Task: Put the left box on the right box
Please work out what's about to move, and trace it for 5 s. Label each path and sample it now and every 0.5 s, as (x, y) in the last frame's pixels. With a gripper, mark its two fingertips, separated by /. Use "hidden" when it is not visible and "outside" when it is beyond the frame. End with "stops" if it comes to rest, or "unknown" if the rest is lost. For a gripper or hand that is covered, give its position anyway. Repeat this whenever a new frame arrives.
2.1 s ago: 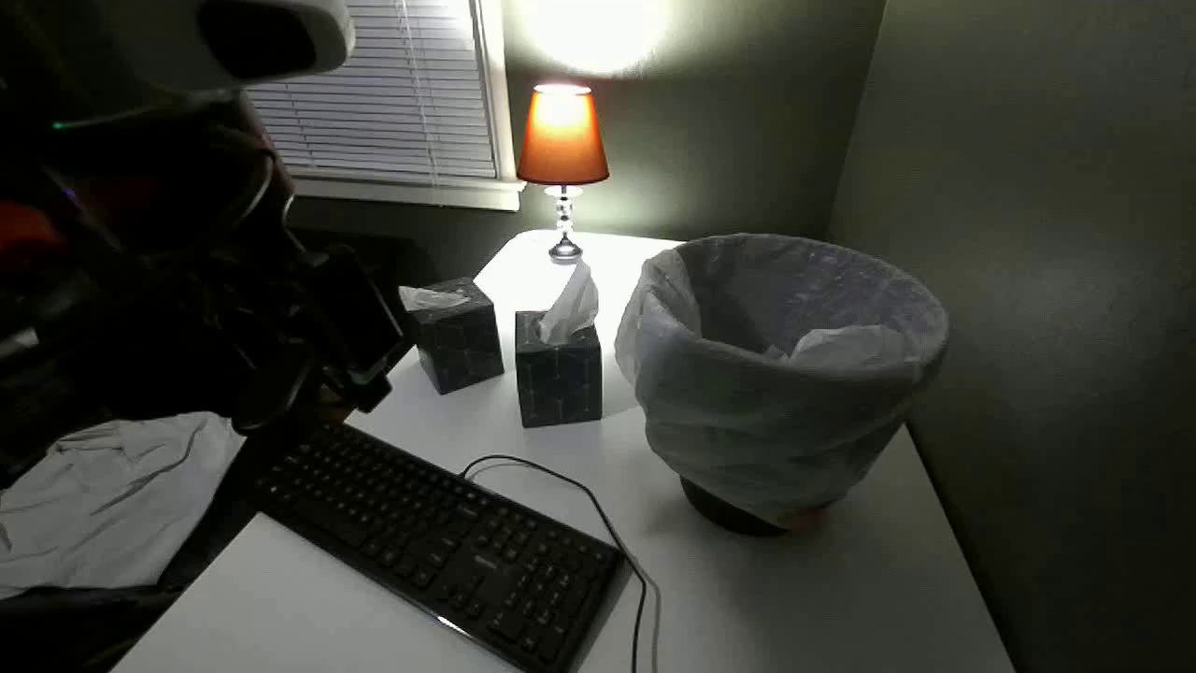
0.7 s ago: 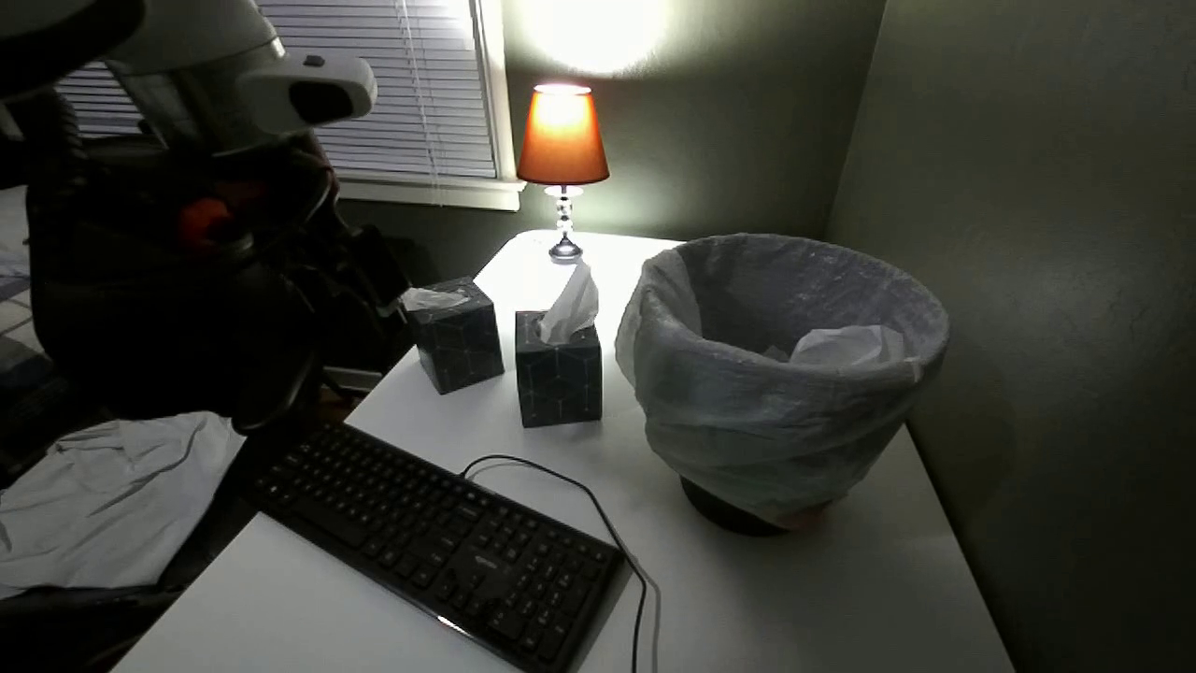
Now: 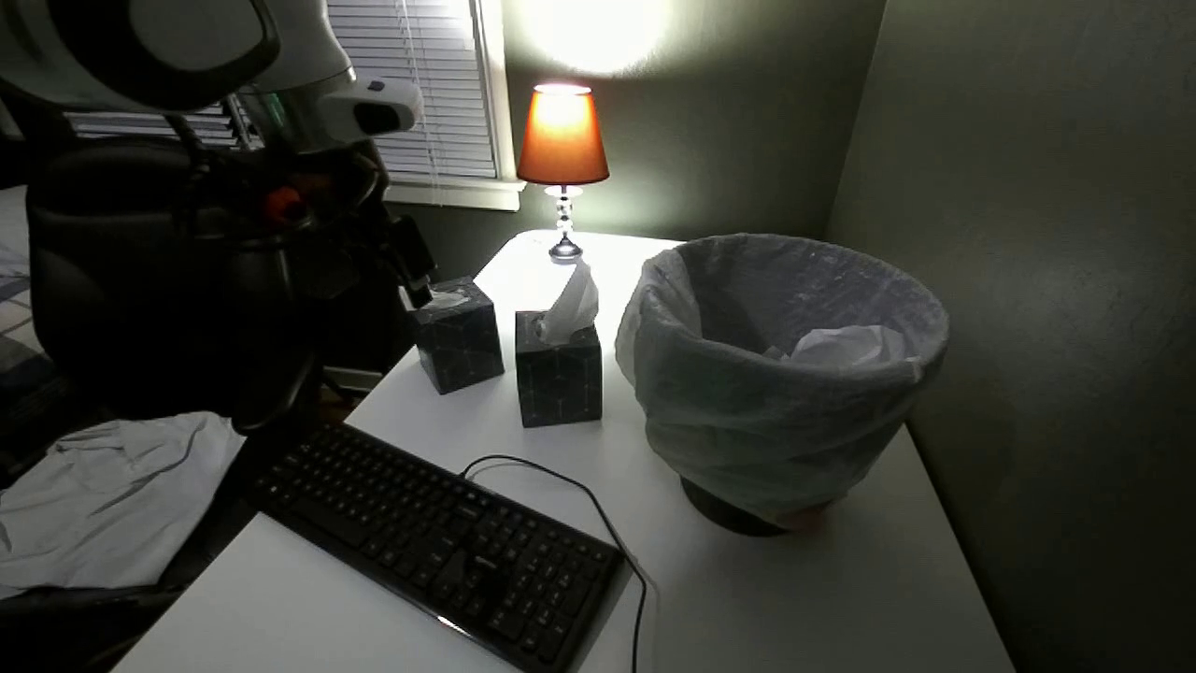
dark patterned tissue box: (454, 335) (454, 335) (454, 335) (454, 335) (454, 335) (454, 335) (454, 335) (454, 335) (451, 333) (441, 324) (433, 305)
gripper: (424, 303)/(376, 281) (434, 299)/(387, 277) (458, 286)/(421, 251) (461, 303)/(428, 269) (475, 320)/(441, 290) (477, 319)/(445, 290) (481, 327)/(452, 299) (481, 330)/(458, 308) (476, 325)/(467, 317) (470, 323)/(468, 322) (466, 309)/(464, 308)

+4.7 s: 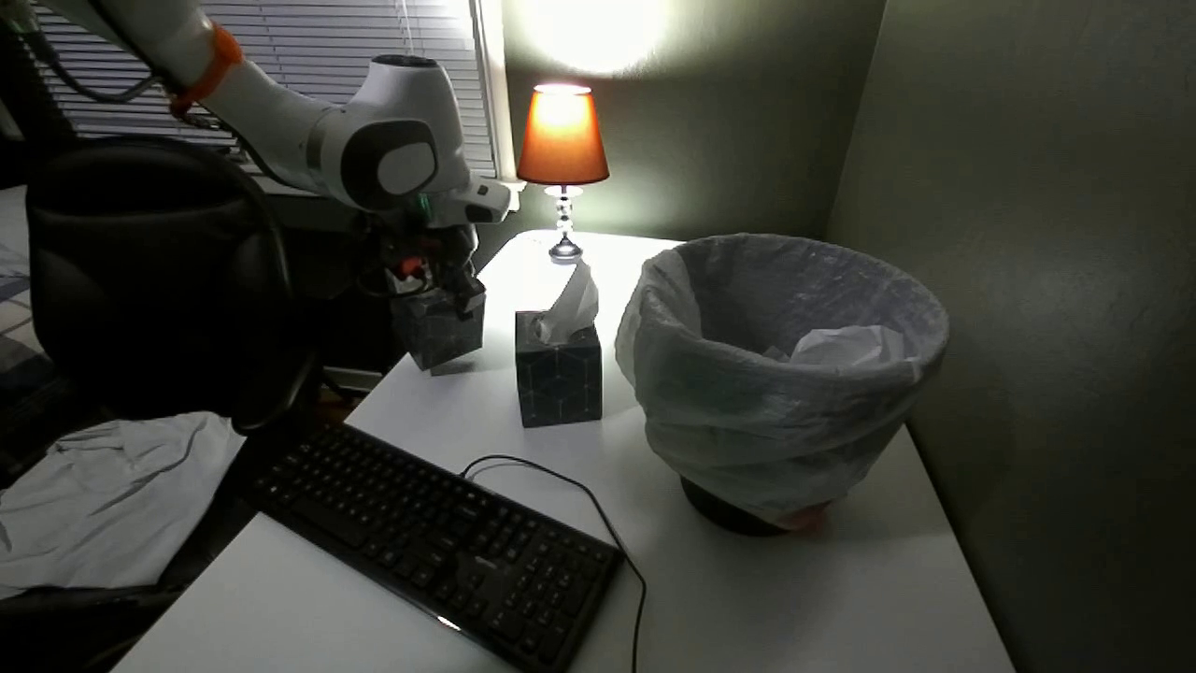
dark patterned tissue box: (437, 316) (430, 295) (426, 258) (451, 222) (486, 221) (509, 233) (526, 250) (539, 265) (545, 274) (546, 279) (547, 283)
gripper: (468, 319)/(467, 318) (462, 297)/(460, 295) (458, 255)/(456, 253) (480, 218)/(479, 216) (511, 219)/(510, 217) (537, 236)/(536, 234) (548, 255)/(547, 254) (562, 266)/(562, 264) (567, 277)/(567, 276) (570, 279)/(570, 278) (568, 278)/(563, 265)

